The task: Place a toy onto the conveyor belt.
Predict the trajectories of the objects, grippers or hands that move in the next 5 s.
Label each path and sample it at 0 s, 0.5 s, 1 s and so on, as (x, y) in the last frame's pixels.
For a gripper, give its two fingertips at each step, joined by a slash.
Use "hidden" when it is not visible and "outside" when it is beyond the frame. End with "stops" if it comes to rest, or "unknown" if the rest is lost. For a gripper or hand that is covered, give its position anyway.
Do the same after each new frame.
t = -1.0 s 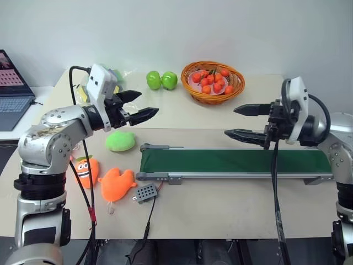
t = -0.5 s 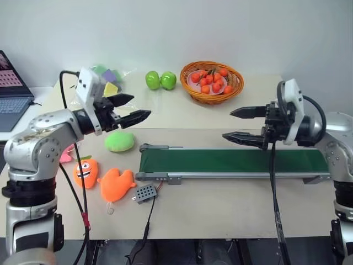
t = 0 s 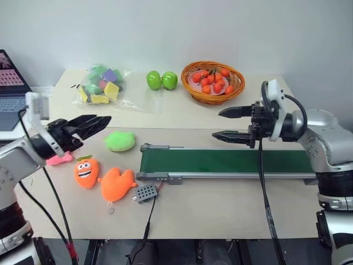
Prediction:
orange carrot plush with smiling face: (87, 172) (87, 172) (87, 172) (86, 171) (82, 170) (109, 128) (145, 133) (156, 141) (165, 152) (173, 159) (203, 160)
left gripper: (97, 115)/(111, 117) (63, 153)/(84, 153) (65, 161)/(88, 163) (79, 162)/(97, 164) (82, 160)/(87, 163) (110, 117)/(117, 121) (148, 123)/(154, 128) (161, 131)/(166, 137) (170, 141)/(175, 150) (175, 142)/(180, 159) (180, 121)/(188, 141)
right gripper: (218, 114)/(212, 134) (213, 117)/(209, 137) (214, 117)/(209, 138) (221, 118)/(215, 138) (223, 116)/(216, 137) (222, 116)/(215, 137) (227, 117)/(219, 138) (235, 117)/(225, 138) stops

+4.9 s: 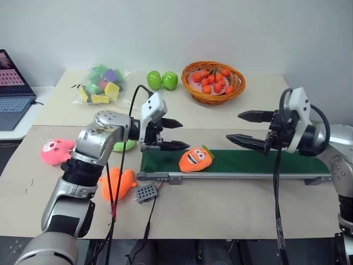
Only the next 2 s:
orange carrot plush with smiling face: (196, 160) (229, 160) (265, 161) (298, 161) (328, 161)
left gripper: (183, 125)/(190, 146) (169, 103)/(180, 122) (148, 119)/(161, 140) (149, 114)/(162, 135) (150, 112)/(162, 132)
right gripper: (237, 115)/(226, 136) (239, 118)/(229, 140) (229, 124)/(223, 146) stops

